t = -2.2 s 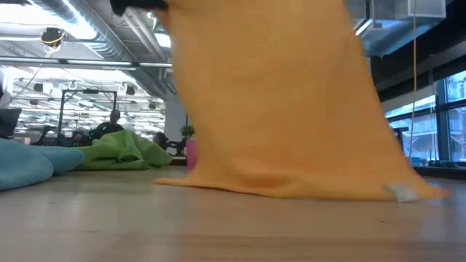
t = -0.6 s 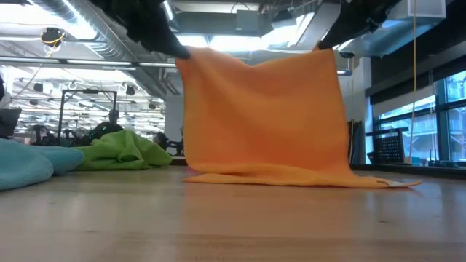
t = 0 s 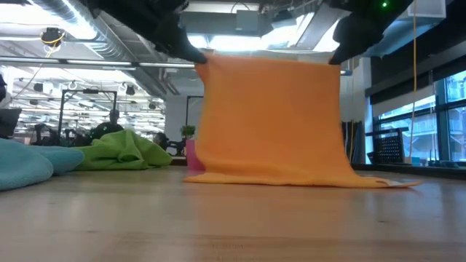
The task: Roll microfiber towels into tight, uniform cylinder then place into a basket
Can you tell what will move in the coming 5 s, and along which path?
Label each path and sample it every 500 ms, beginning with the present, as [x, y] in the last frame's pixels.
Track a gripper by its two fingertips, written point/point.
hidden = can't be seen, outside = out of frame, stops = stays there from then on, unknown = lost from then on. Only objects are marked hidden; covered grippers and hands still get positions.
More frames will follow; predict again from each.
orange microfiber towel: [274, 128] [290, 128] [286, 132] [282, 135] [282, 137] [282, 141] [285, 156] [291, 167] [299, 172] stops
robot's left gripper: [205, 62]/[205, 62] [212, 66]/[212, 66] [213, 68]/[213, 68] [203, 84]/[203, 84] [207, 83]/[207, 83] [209, 80]/[209, 80] [208, 127]/[208, 127] [203, 134]/[201, 136] [208, 118]/[199, 124] [216, 115]/[213, 119] [218, 111]/[216, 115]
robot's right gripper: [332, 65]/[332, 65] [338, 62]/[338, 61] [338, 66]/[338, 66] [352, 87]/[352, 87] [346, 91]/[346, 91] [337, 86]/[337, 86] [351, 118]/[351, 118] [380, 116]/[376, 118] [362, 118]/[360, 119] [367, 154]/[366, 153] [357, 163]/[357, 163]

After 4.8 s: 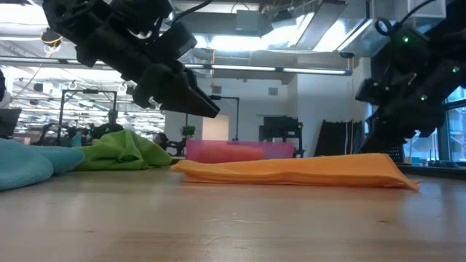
robot's left gripper: [218, 111]/[216, 115] [221, 107]/[219, 110] [222, 106]/[220, 109] [222, 106]/[220, 109] [218, 111]/[216, 112] [226, 104]/[226, 103] [243, 78]/[243, 75] [257, 38]/[258, 30] [256, 43]/[256, 34] [254, 55]/[253, 47] [254, 54]/[253, 46]
robot's right gripper: [355, 157]/[355, 157] [350, 159]/[350, 159] [350, 165]/[350, 165] [344, 172]/[344, 172] [328, 149]/[328, 149] [361, 157]/[361, 157] [378, 145]/[378, 145] [408, 168]/[408, 168] [407, 188]/[407, 188] [424, 112]/[423, 113] [407, 154]/[407, 154]

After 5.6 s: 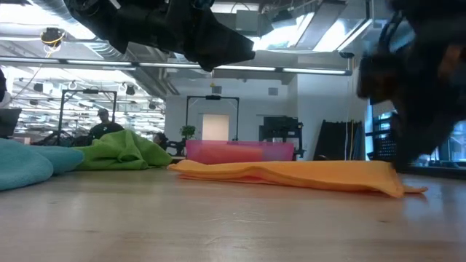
orange microfiber towel: [300, 175] [300, 175] [298, 178] [297, 179] [297, 180] [297, 180] [297, 180] [297, 180] [301, 173] [308, 161] [309, 157]
robot's left gripper: [254, 54]/[253, 46] [254, 54]/[253, 47] [253, 56]/[252, 49] [252, 58]/[252, 51] [252, 60]/[251, 53] [252, 60]/[251, 53] [252, 60]/[251, 53] [252, 61]/[251, 54] [251, 62]/[250, 55] [247, 72]/[246, 66] [194, 135]/[184, 134]
robot's right gripper: [401, 168]/[401, 168] [407, 165]/[407, 165] [393, 205]/[393, 205] [364, 137]/[364, 138] [391, 145]/[381, 144] [384, 182]/[353, 172] [356, 206]/[324, 190] [335, 214]/[317, 203] [309, 169]/[309, 169] [323, 82]/[323, 82] [324, 84]/[324, 84]

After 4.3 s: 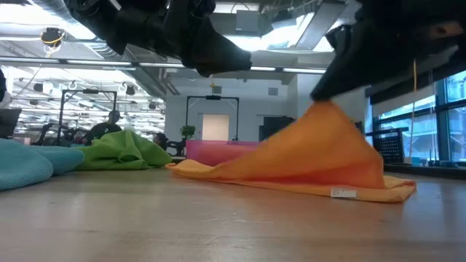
orange microfiber towel: [307, 163] [308, 159] [309, 155] [309, 155] [309, 155] [310, 153] [313, 148] [315, 146] [318, 143] [318, 143] [312, 152]
robot's left gripper: [250, 65]/[249, 58] [216, 115]/[210, 112] [186, 145]/[176, 149] [183, 162]/[171, 169] [181, 166]/[174, 171] [198, 148]/[198, 148] [209, 121]/[209, 121] [226, 108]/[226, 108] [242, 96]/[242, 96] [241, 96]/[241, 96] [226, 111]/[226, 111]
robot's right gripper: [314, 100]/[314, 100] [326, 80]/[326, 80] [324, 84]/[324, 84] [325, 85]/[325, 85] [326, 86]/[326, 86] [331, 81]/[331, 81] [340, 61]/[340, 61] [355, 66]/[355, 66] [355, 55]/[355, 55] [361, 61]/[361, 61] [363, 79]/[363, 79]

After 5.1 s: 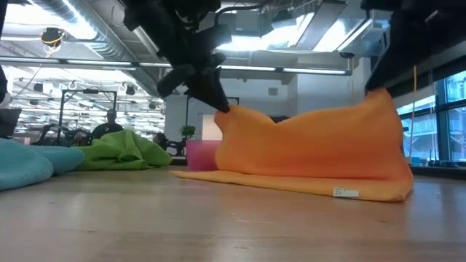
orange microfiber towel: [310, 154] [315, 150] [317, 152] [313, 159] [307, 168] [301, 177] [300, 178] [300, 178] [300, 178] [298, 184] [295, 193]
robot's left gripper: [227, 110]/[227, 110] [248, 97]/[248, 97] [242, 114]/[242, 114] [230, 131]/[230, 131] [211, 142]/[211, 142] [195, 148]/[195, 148] [198, 148]/[191, 151] [213, 111]/[207, 112] [252, 114]/[246, 113] [252, 153]/[248, 154] [222, 98]/[219, 97]
robot's right gripper: [370, 89]/[370, 89] [388, 90]/[388, 90] [372, 91]/[372, 91] [359, 80]/[359, 80] [381, 151]/[381, 151] [379, 155]/[379, 155] [386, 146]/[372, 150] [337, 91]/[334, 95] [312, 143]/[312, 142] [339, 174]/[338, 172] [378, 179]/[378, 182]

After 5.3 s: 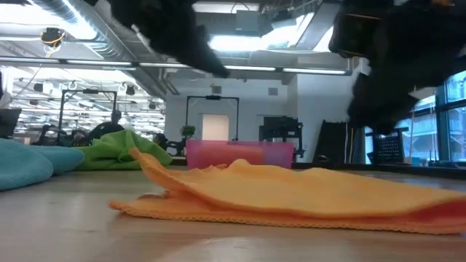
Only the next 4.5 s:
orange microfiber towel: [293, 198] [288, 197] stops
robot's left gripper: [227, 75]/[223, 73] [217, 160]/[209, 163] [194, 177]/[186, 181] [224, 141]/[224, 145] [224, 159]/[226, 162] [220, 162]/[221, 166] [210, 159]/[211, 163] [209, 107]/[207, 107] [163, 109]/[145, 110] [143, 82]/[89, 78]
robot's right gripper: [358, 105]/[349, 125] [314, 159]/[316, 157] [332, 180]/[335, 177] [329, 180]/[332, 177] [328, 179]/[331, 176] [328, 179]/[331, 176] [329, 179]/[332, 176] [323, 132]/[322, 133] [376, 90]/[352, 98] outside/[382, 123]

